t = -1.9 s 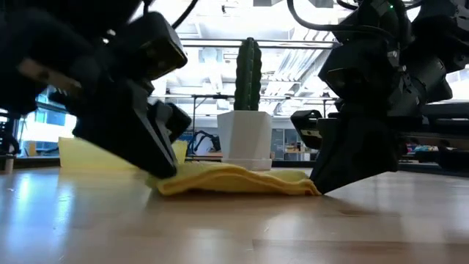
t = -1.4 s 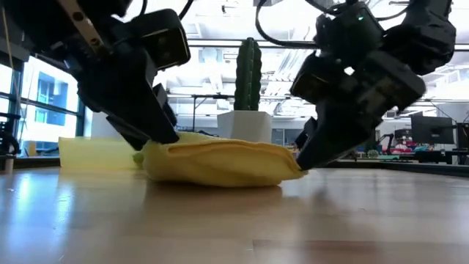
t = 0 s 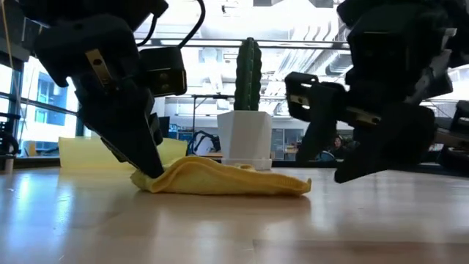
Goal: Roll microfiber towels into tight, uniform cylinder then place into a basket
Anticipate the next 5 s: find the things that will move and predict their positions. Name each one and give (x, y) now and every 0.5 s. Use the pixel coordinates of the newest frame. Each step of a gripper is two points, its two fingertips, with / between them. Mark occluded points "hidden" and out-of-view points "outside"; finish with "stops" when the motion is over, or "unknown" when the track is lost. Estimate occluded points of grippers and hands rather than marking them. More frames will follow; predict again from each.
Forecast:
yellow microfiber towel: (220, 178) (217, 178) (215, 178) (212, 180) (203, 170) (201, 171) (205, 175) stops
robot's left gripper: (163, 155)/(163, 154) (162, 155)/(162, 154) (161, 146)/(161, 146) (156, 152)/(146, 142) (181, 38)/(165, 15) (170, 105)/(155, 99) (176, 138)/(167, 141) (174, 151)/(167, 155) (167, 156)/(159, 161) (166, 158)/(158, 162) (172, 148)/(163, 151)
robot's right gripper: (331, 172)/(299, 157) (291, 199)/(264, 184) (271, 196)/(270, 195) (268, 175)/(268, 175) (242, 141)/(242, 141) (241, 166)/(241, 166) (257, 181)/(257, 181) (265, 173)/(265, 180) (292, 114)/(271, 119) (277, 183)/(257, 173) (269, 195)/(264, 192)

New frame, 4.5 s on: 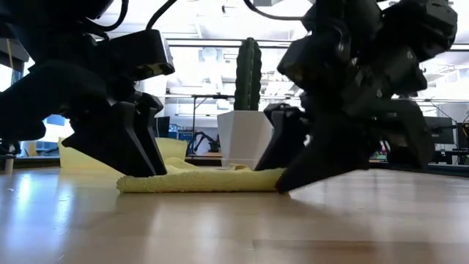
yellow microfiber towel: (202, 179) (203, 177) (204, 171) (206, 164) (209, 167) (210, 171) (210, 175) (211, 175) (213, 175) (212, 175) (218, 169)
robot's left gripper: (166, 158)/(158, 162) (172, 148)/(163, 151) (202, 87)/(190, 86) (202, 87)/(190, 86) (196, 107)/(188, 106) (183, 148)/(180, 150) (171, 166)/(168, 167) (174, 168)/(171, 169) (173, 169)/(171, 170) (180, 163)/(177, 161) (184, 131)/(179, 130)
robot's right gripper: (277, 183)/(257, 173) (269, 195)/(264, 192) (265, 186)/(265, 186) (267, 173)/(267, 173) (263, 193)/(263, 193) (264, 194)/(264, 194) (267, 142)/(261, 150) (266, 161)/(255, 154) (263, 185)/(249, 171) (259, 185)/(257, 183) (266, 183)/(266, 184)

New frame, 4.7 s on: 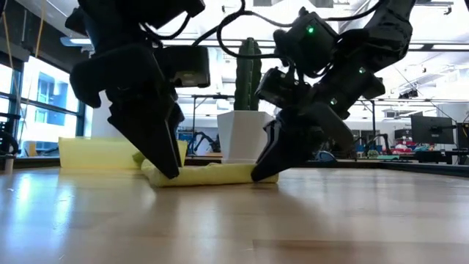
yellow microfiber towel: (211, 175) (223, 165) (224, 167) (224, 170) (223, 168) (222, 170) (222, 171) (225, 170) stops
robot's left gripper: (181, 158)/(177, 157) (188, 117)/(183, 116) (193, 146)/(190, 152) (185, 164)/(184, 169) (183, 166)/(182, 171) (182, 167)/(181, 172) (181, 168)/(181, 173) (185, 161)/(186, 164) (181, 118)/(181, 120) (197, 116)/(197, 124) (192, 152)/(191, 163)
robot's right gripper: (259, 185)/(259, 184) (272, 174)/(272, 174) (270, 177)/(271, 178) (258, 162)/(256, 167) (285, 116)/(269, 118) (270, 168)/(258, 161) (271, 170)/(258, 163) (268, 184)/(260, 179) (267, 180)/(267, 180) (276, 176)/(276, 176) (273, 184)/(273, 185)

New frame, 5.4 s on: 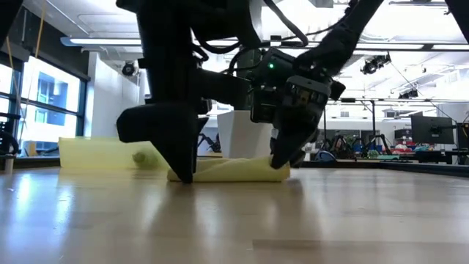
yellow microfiber towel: (228, 170) (221, 169) (221, 169) (219, 172) (219, 171) (223, 163) (225, 160) (222, 164) (222, 163) stops
robot's left gripper: (181, 171)/(177, 176) (165, 176)/(162, 178) (167, 174)/(165, 175) (166, 174)/(165, 175) (181, 143)/(179, 143) (181, 114)/(179, 115) (203, 109)/(202, 112) (206, 129)/(206, 129) (196, 137)/(196, 138) (200, 125)/(200, 126) (188, 124)/(186, 125)
robot's right gripper: (273, 166)/(272, 175) (297, 122)/(286, 127) (299, 135)/(282, 130) (269, 182)/(255, 172) (265, 186)/(262, 184) (277, 180)/(277, 181) (277, 175)/(277, 176) (271, 186)/(271, 187) (270, 191)/(271, 192) stops

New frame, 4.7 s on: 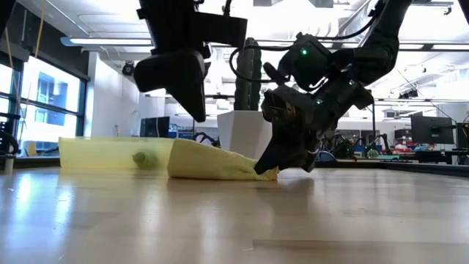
robot's left gripper: (204, 105)/(204, 105) (178, 123)/(172, 126) (142, 83)/(134, 81) (175, 86)/(171, 80) (184, 136)/(181, 137) (182, 162)/(183, 161) stops
robot's right gripper: (268, 190)/(268, 191) (267, 190)/(268, 190) (268, 190)/(268, 190) (263, 186)/(263, 187) (260, 184)/(261, 185) (261, 184)/(261, 185) (271, 144)/(267, 147) (266, 151)/(259, 144) (264, 168)/(250, 152) (259, 165)/(249, 150) (260, 185)/(252, 172)

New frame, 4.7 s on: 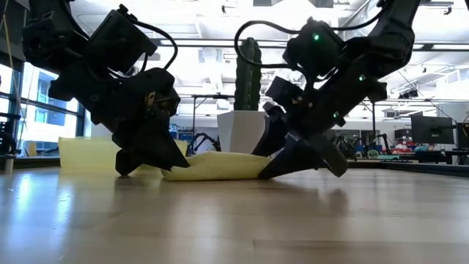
yellow microfiber towel: (218, 166) (218, 166) (219, 166) (219, 166) (216, 167) (213, 167) (211, 168) (209, 173) (208, 173) (217, 169) (225, 166)
robot's left gripper: (182, 166)/(183, 165) (183, 149)/(184, 148) (181, 132)/(182, 125) (188, 104)/(188, 99) (193, 148)/(195, 146) (177, 163)/(178, 161) (175, 165)/(176, 163) (174, 166)/(175, 164) (181, 145)/(180, 142) (173, 119)/(169, 117) (189, 108)/(188, 109)
robot's right gripper: (261, 177)/(251, 162) (263, 187)/(258, 181) (269, 188)/(268, 189) (269, 177)/(269, 177) (265, 181)/(265, 182) (269, 147)/(260, 152) (255, 140)/(242, 135) (262, 177)/(244, 167) (255, 185)/(249, 181) (258, 182)/(258, 182) (259, 178)/(259, 179)

